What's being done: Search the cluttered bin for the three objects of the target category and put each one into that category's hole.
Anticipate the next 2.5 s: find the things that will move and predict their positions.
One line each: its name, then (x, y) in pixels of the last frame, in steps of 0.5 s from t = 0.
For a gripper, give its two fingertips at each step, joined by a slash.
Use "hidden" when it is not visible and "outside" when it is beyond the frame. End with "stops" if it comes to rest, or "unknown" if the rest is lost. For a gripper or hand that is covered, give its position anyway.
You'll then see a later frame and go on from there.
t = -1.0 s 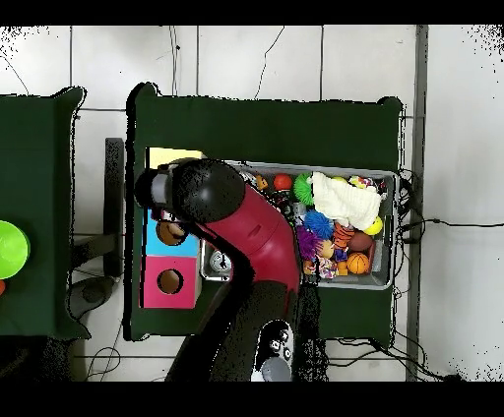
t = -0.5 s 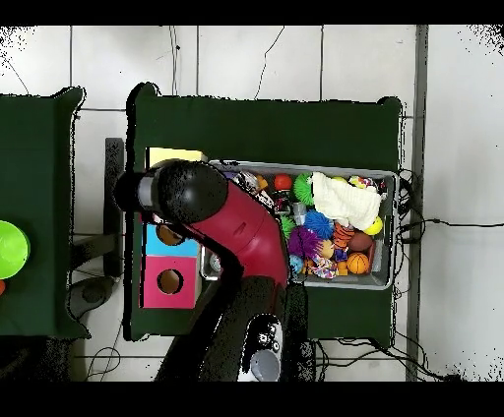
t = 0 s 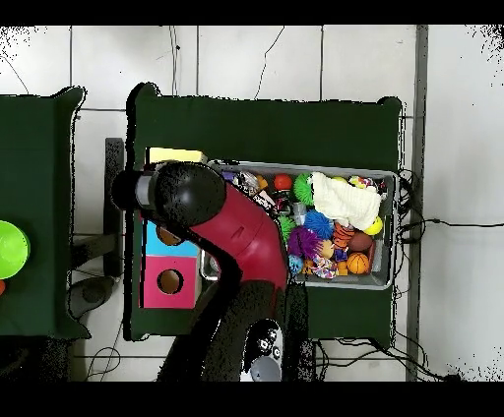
gripper: (162, 184)/(162, 197) (169, 171)/(166, 185) (165, 150)/(161, 164) (163, 131)/(158, 144) (157, 148)/(149, 160) (148, 172)/(139, 182)

